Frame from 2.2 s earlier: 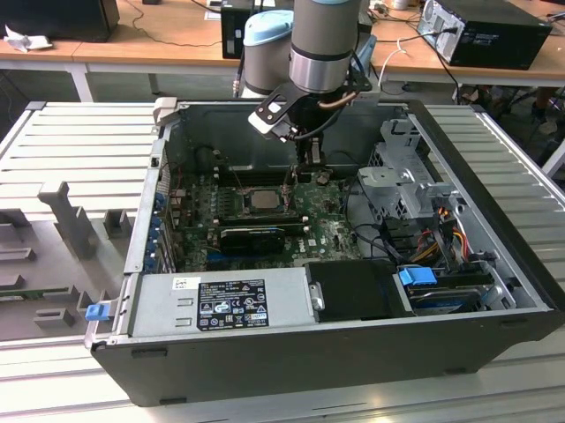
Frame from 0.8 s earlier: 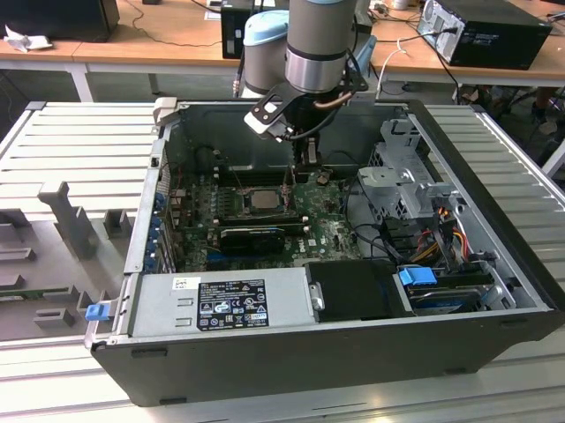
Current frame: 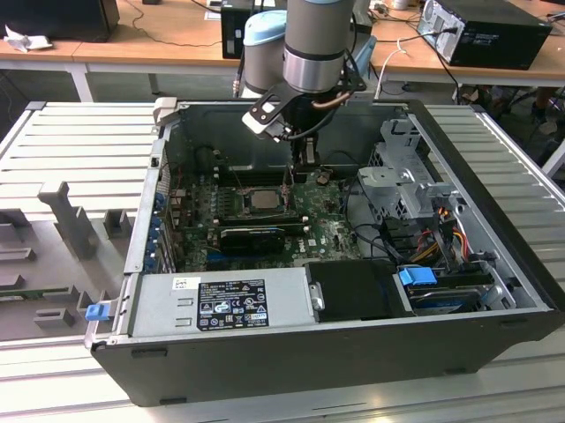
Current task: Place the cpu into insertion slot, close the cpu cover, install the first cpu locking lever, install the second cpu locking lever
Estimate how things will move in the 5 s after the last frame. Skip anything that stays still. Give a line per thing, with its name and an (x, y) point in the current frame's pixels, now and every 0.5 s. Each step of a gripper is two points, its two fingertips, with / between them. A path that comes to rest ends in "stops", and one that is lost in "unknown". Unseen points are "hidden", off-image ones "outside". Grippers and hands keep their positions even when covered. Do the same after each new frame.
metal CPU socket cover: (286, 185) (285, 185) (285, 185) (282, 187) (278, 191) (273, 195) (268, 198) stops
gripper: (299, 182)/(299, 182) (298, 182)/(298, 182) (297, 182)/(297, 182) (294, 183)/(294, 182) (288, 187)/(288, 187) (283, 188)/(283, 188) (280, 189)/(280, 188) (277, 189)/(277, 188) (274, 189)/(274, 189) (270, 189)/(270, 189) (269, 189)/(269, 189)

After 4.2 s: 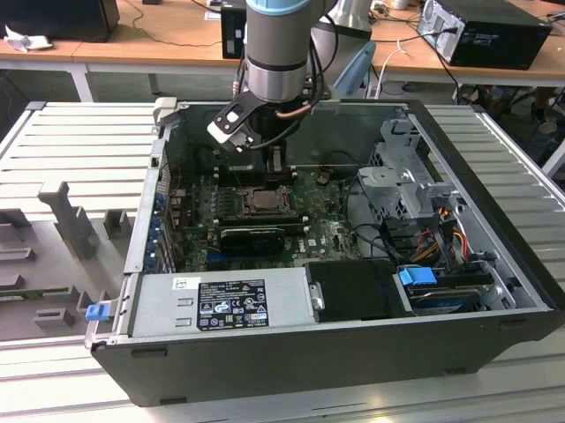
gripper: (272, 189)/(271, 189) (270, 189)/(270, 189) (269, 189)/(269, 189) (268, 188)/(268, 188) (268, 187)/(268, 187) (269, 185)/(269, 185) (269, 182)/(269, 182) (269, 180)/(269, 180) (269, 175)/(269, 175) (270, 167)/(270, 167) (270, 165)/(270, 164)

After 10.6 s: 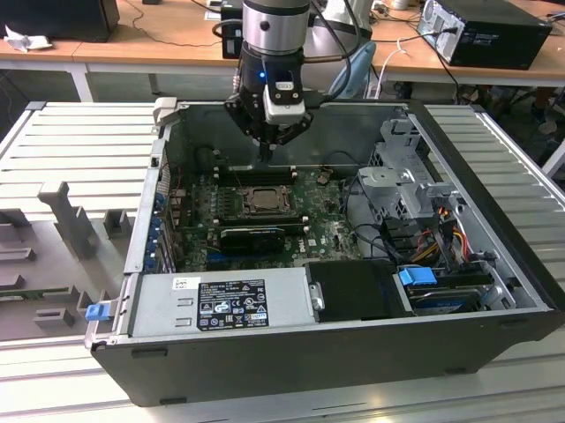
gripper: (266, 161)/(265, 161) (265, 161)/(265, 161) (265, 161)/(265, 161) (265, 161)/(265, 161) (265, 161)/(264, 161) (264, 162)/(264, 162) (262, 162)/(262, 162) (260, 168)/(259, 169) (256, 169)/(255, 169) (250, 171)/(249, 171) (238, 174)/(238, 174)

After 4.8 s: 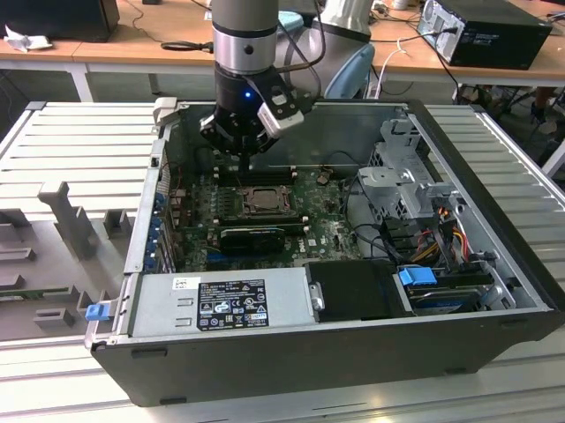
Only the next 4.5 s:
thin metal CPU locking lever: (235, 174) (235, 174) (235, 174) (235, 174) (235, 174) (235, 174) (235, 174) (238, 174) (243, 174) (248, 174)
gripper: (244, 173)/(243, 173) (224, 175)/(223, 175) (222, 174)/(222, 174) (222, 171)/(222, 171) (222, 168)/(222, 168) (223, 167)/(222, 167) (225, 167)/(225, 167) (229, 167)/(229, 167) (234, 167)/(234, 167) (243, 168)/(243, 168)

